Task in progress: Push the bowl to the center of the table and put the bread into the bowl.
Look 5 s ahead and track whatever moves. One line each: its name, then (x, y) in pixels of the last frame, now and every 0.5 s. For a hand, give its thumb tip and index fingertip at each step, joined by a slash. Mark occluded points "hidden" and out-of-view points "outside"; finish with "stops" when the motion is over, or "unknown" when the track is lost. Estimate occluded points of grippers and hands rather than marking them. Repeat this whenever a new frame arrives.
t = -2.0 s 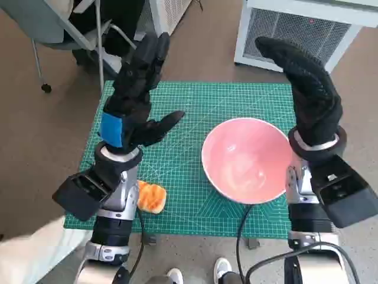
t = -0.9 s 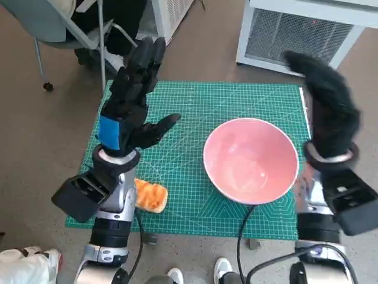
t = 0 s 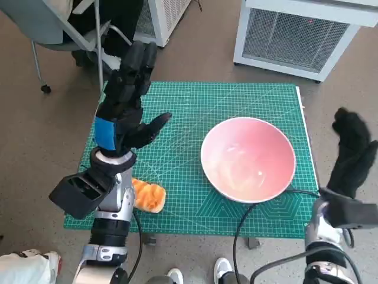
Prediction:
pink bowl: (249, 161) (249, 161) (239, 153) (228, 145) (219, 140) (214, 137) stops
long striped bread: (141, 195) (141, 195) (141, 195) (141, 195) (141, 195) (141, 195) (141, 195) (141, 195) (141, 195) (141, 192) (146, 176)
hand on the left: (171, 115)/(153, 44) (165, 114)/(149, 44) (159, 115)/(141, 45) (153, 117)/(133, 46) (147, 120)/(126, 50) (141, 131)/(121, 63) (132, 168)/(126, 107) (130, 200)/(149, 154) (139, 214)/(160, 173) (143, 214)/(165, 178) (145, 197)/(171, 164)
hand on the right: (376, 143)/(343, 109) (341, 147)/(313, 130) (326, 130)/(299, 115) (311, 113)/(284, 101) (297, 97)/(272, 89) (294, 83)/(267, 75) (324, 72)/(282, 47) (349, 88)/(274, 27) (347, 107)/(266, 42) (344, 111)/(263, 46) (343, 111)/(261, 47)

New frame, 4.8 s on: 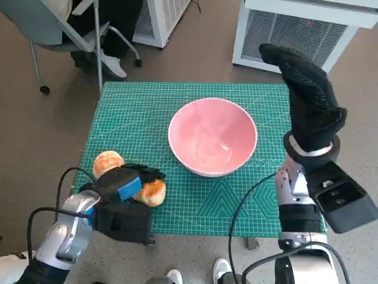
long striped bread: (141, 189) (154, 158) (167, 127) (196, 108) (216, 117) (214, 136) (215, 143) (217, 140) (222, 139) (218, 143) (215, 145)
hand on the left: (141, 208)/(164, 176) (153, 180)/(181, 145) (165, 152)/(198, 114) (193, 133)/(230, 97) (210, 137)/(245, 110) (208, 145)/(245, 112) (184, 147)/(221, 101) (143, 149)/(175, 94) (107, 166)/(128, 113) (105, 177)/(124, 129) (110, 184)/(133, 145)
hand on the right: (343, 111)/(261, 47) (343, 111)/(261, 48) (343, 112)/(262, 49) (343, 112)/(262, 51) (348, 114)/(265, 51) (353, 116)/(270, 53) (357, 119)/(273, 55) (360, 122)/(274, 56) (361, 120)/(275, 56) (357, 117)/(272, 56) (353, 115)/(266, 55)

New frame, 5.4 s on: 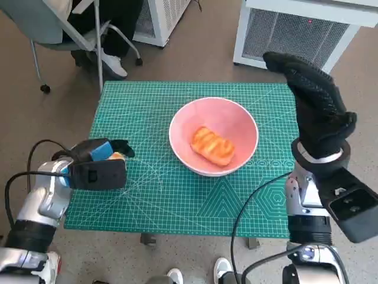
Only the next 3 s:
round bread bun: (111, 166) (112, 144) (135, 113) (187, 96) (222, 108) (226, 122) (222, 125)
hand on the left: (110, 179)/(133, 154) (115, 159)/(132, 138) (140, 130)/(154, 111) (189, 114)/(207, 97) (223, 124)/(245, 108) (222, 138)/(248, 106) (218, 131)/(246, 78)
hand on the right: (353, 116)/(265, 55) (353, 116)/(265, 56) (352, 116)/(265, 56) (349, 114)/(264, 56) (348, 114)/(263, 55) (353, 118)/(267, 58) (366, 118)/(279, 55)

